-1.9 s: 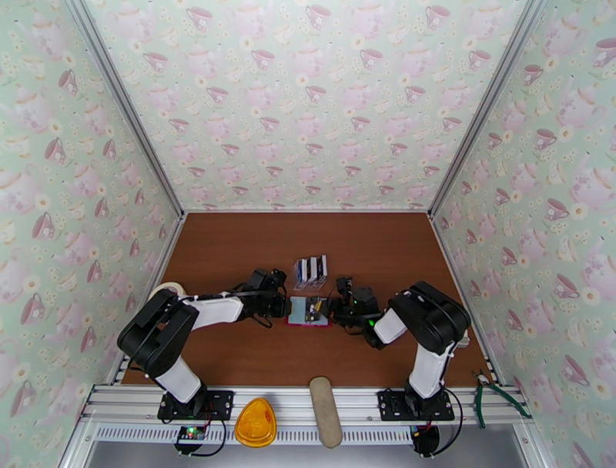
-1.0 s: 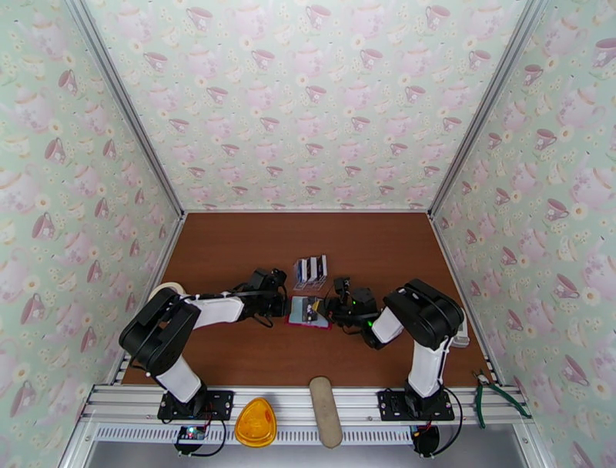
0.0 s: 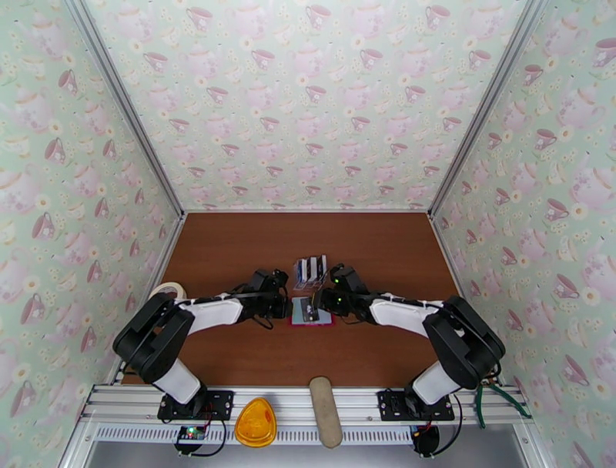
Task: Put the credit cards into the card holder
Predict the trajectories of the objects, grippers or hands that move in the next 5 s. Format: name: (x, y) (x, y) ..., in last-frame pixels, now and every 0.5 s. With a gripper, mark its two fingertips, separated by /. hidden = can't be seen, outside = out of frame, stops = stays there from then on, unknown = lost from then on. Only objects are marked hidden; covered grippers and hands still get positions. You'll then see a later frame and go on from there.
right gripper: (314, 300)/(316, 304) (311, 303)/(313, 306) (309, 305)/(311, 308) (306, 307)/(308, 310) (304, 307)/(306, 310) (302, 307)/(304, 310) (301, 307)/(303, 310) (300, 307)/(302, 310) (297, 307)/(299, 310) (296, 306)/(298, 309) (309, 299)/(311, 302)

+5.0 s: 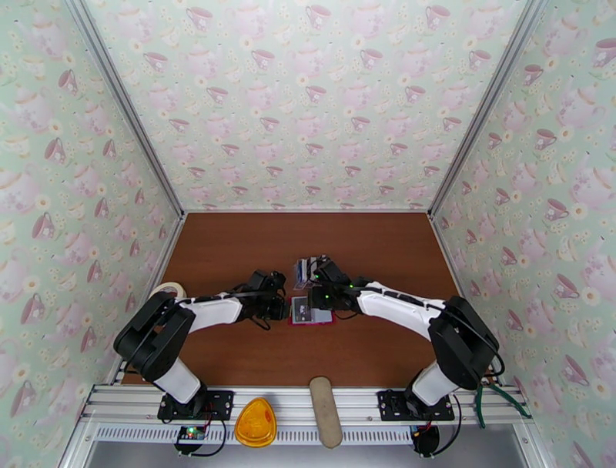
right gripper: (309, 299)/(311, 302) (324, 299)/(327, 303) (330, 299)/(334, 304) (334, 299)/(338, 304) (328, 299)/(335, 305) (323, 299)/(331, 306) (322, 299)/(330, 307) (324, 299)/(332, 306) (324, 299)/(333, 307) (320, 298)/(331, 307) (311, 297)/(324, 306)

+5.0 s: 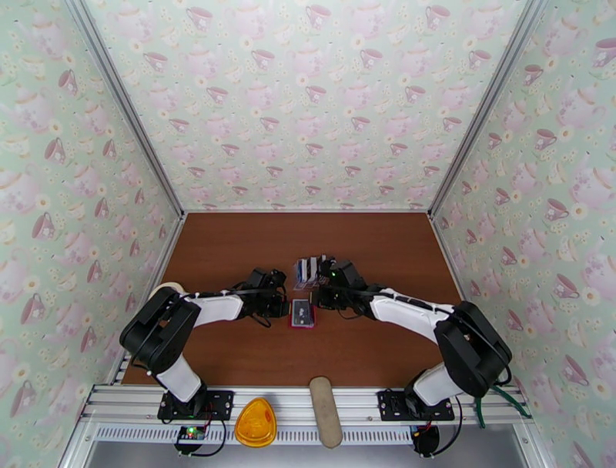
left gripper: (291, 306)/(291, 310) (291, 306)/(291, 310) (290, 306)/(290, 310) (285, 306)/(285, 310) (276, 305)/(276, 309) (273, 302)/(273, 306) (282, 301)/(282, 305) (293, 303)/(293, 307) (296, 305)/(296, 309) (294, 307)/(294, 310) (291, 307)/(291, 311)
right gripper: (311, 297)/(324, 306) (301, 298)/(315, 307) (291, 299)/(307, 308) (286, 298)/(302, 308) (282, 297)/(299, 307) (279, 291)/(298, 301) (291, 291)/(309, 301) (300, 302)/(315, 313) (302, 307)/(315, 318) stops

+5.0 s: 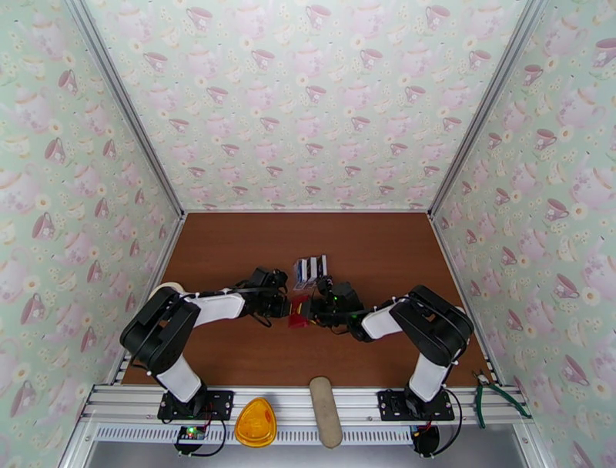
red card holder: (299, 312) (299, 310) (300, 294) hidden hidden hidden (314, 311) stops
left gripper: (291, 307)/(291, 311) (290, 307)/(290, 311) (285, 305)/(285, 309) (282, 303)/(282, 307) (278, 303)/(278, 307) (274, 303)/(274, 307) (270, 303)/(270, 307) (283, 304)/(283, 308) (296, 305)/(296, 309) (306, 304)/(306, 308) (310, 303)/(310, 306)
right gripper: (299, 308)/(311, 320) (301, 308)/(306, 313) (303, 294)/(306, 297) (314, 305)/(317, 308) (310, 311)/(313, 314) (303, 316)/(306, 321) (296, 321)/(300, 326) (308, 315)/(312, 321) (319, 310)/(325, 316) (329, 306)/(336, 313) (337, 304)/(344, 314)

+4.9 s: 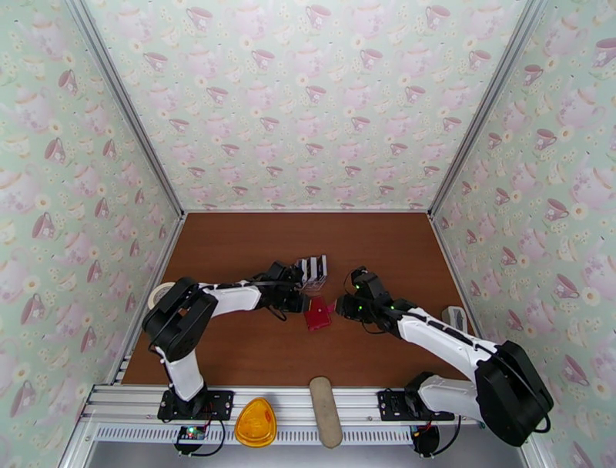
right gripper: (336, 304)/(344, 314) (340, 303)/(346, 314) (338, 303)/(344, 313) (339, 303)/(343, 312) (338, 303)/(343, 312) (338, 304)/(342, 311) (339, 304)/(342, 310) (335, 303)/(338, 308) (328, 303)/(331, 307) (322, 305)/(325, 310) (321, 307)/(324, 310)

